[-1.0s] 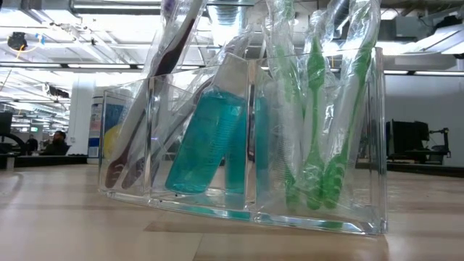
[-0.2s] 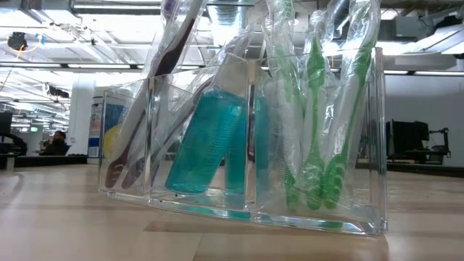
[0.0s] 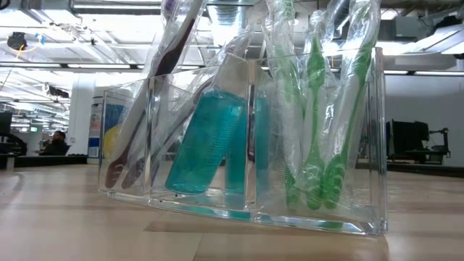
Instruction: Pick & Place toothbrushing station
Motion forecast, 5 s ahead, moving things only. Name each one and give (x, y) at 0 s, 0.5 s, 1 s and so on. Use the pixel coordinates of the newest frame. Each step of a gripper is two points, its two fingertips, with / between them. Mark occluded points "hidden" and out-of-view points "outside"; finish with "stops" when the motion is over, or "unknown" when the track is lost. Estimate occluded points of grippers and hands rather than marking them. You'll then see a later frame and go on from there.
robot's right gripper: outside outside outside outside (370, 40)/(360, 52) (369, 51)/(359, 64) (369, 57)/(359, 72) stops

